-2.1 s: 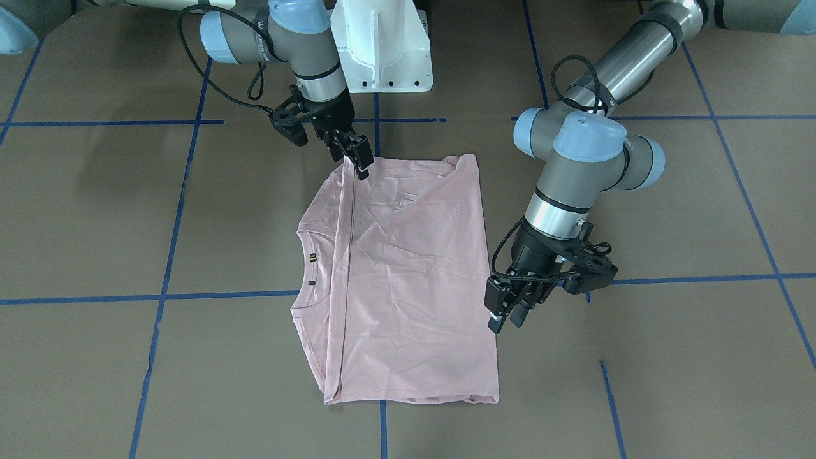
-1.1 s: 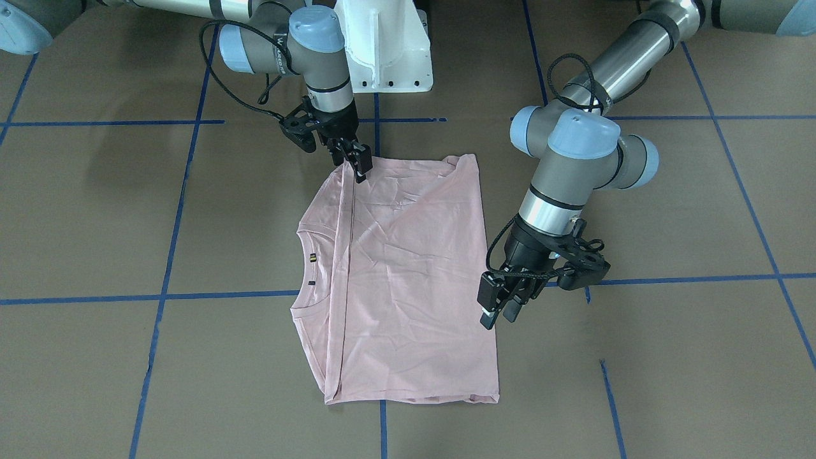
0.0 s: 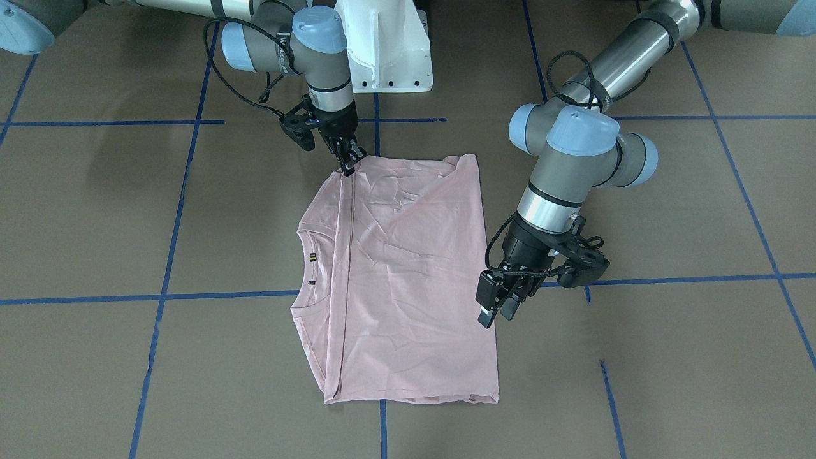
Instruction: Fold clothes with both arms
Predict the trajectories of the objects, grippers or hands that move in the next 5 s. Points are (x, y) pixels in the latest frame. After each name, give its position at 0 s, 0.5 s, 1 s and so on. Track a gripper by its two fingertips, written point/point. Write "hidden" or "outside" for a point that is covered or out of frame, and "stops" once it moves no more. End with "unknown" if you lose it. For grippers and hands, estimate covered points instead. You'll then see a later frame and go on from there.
pink T-shirt: (400, 284) (399, 281) (396, 277) (395, 274) (394, 272) (393, 270) (393, 270) (393, 269) (391, 258) (388, 244) (385, 238)
robot's left gripper: (504, 320)/(483, 327) (499, 315)/(478, 321) (487, 289)/(466, 293) (471, 224)/(452, 226) (467, 182)/(446, 187) (470, 166)/(450, 174) (473, 153)/(454, 160) (471, 152)/(457, 157) (463, 153)/(463, 153) (460, 137)/(460, 137) (457, 111)/(456, 111)
robot's right gripper: (349, 174)/(349, 173) (349, 172)/(349, 171) (344, 165)/(343, 165) (342, 161)/(342, 160) (339, 159)/(339, 158) (340, 157)/(340, 156) (340, 156)/(340, 156) (341, 156)/(340, 156) (339, 156)/(338, 156) (335, 149)/(335, 149) (324, 117)/(323, 116)

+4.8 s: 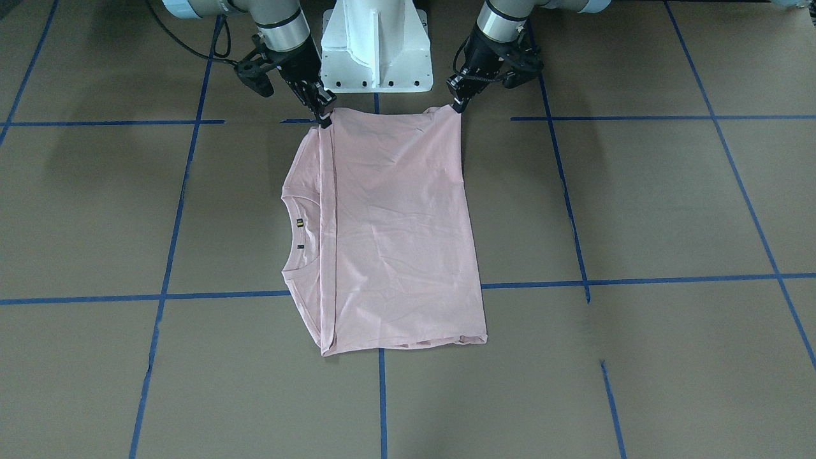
pink T-shirt: (386, 235) (384, 246) (381, 257) (380, 265) (380, 270) (357, 293) stops
robot's left gripper: (458, 116)/(458, 116) (450, 105)/(450, 105) (459, 174)/(459, 174) (482, 250)/(481, 251) (480, 278)/(479, 279) (512, 329)/(502, 332) (514, 318)/(493, 322) (518, 277)/(498, 276) (669, 262)/(644, 255) outside outside
robot's right gripper: (327, 126)/(326, 126) (323, 115)/(322, 115) (315, 184)/(314, 184) (316, 267)/(316, 267) (316, 298)/(315, 297) (296, 363)/(288, 358) (291, 366)/(251, 349) (218, 320)/(178, 305) (41, 292)/outside outside outside

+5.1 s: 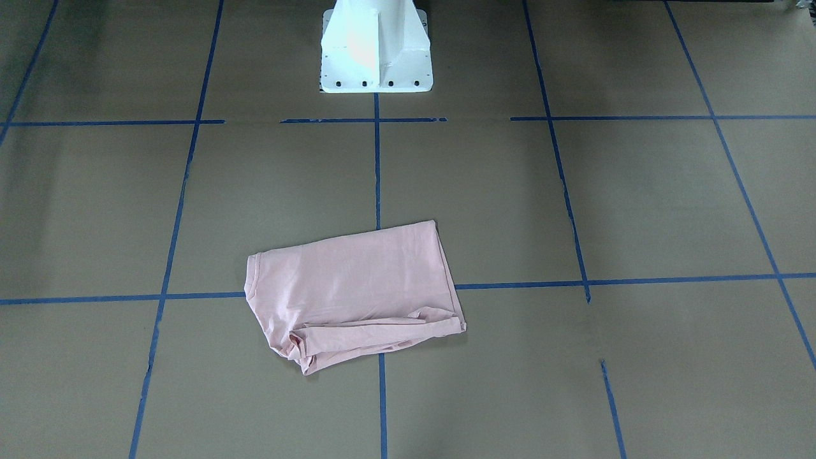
robot's left gripper: outside outside outside outside outside outside outside outside outside outside outside/(813, 106)

